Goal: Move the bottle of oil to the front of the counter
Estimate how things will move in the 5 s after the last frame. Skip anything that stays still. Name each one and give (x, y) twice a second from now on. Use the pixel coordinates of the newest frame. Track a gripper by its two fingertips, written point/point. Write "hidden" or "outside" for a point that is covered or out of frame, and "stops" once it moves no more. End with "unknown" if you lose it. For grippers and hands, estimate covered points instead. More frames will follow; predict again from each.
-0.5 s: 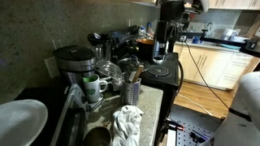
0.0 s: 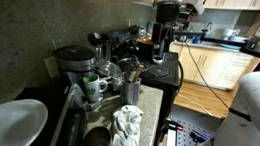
dark glass oil bottle: (115, 75) (115, 75) (115, 75) (115, 75) (115, 75) (115, 75) (115, 75) (115, 75) (117, 68) (119, 54) (123, 41)
gripper: (164, 53)/(156, 55) (149, 50)/(139, 52) (138, 52)/(128, 55) (128, 57)/(117, 60) (121, 58)/(110, 60) (118, 60)/(112, 62) (117, 61)/(112, 62) (117, 58)/(113, 60) (117, 49)/(112, 50) (121, 33)/(116, 33) (126, 16)/(120, 15)

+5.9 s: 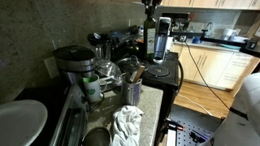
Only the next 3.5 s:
dark glass oil bottle: (149, 37) (151, 52) (151, 60) (151, 68) (149, 75) (147, 78) stops
gripper: (151, 14)/(146, 14) (152, 33)/(148, 34) (153, 44)/(148, 45) (153, 53)/(149, 54) (152, 60)/(148, 61) (151, 62)/(147, 64) (152, 58)/(144, 59) (154, 50)/(143, 51)

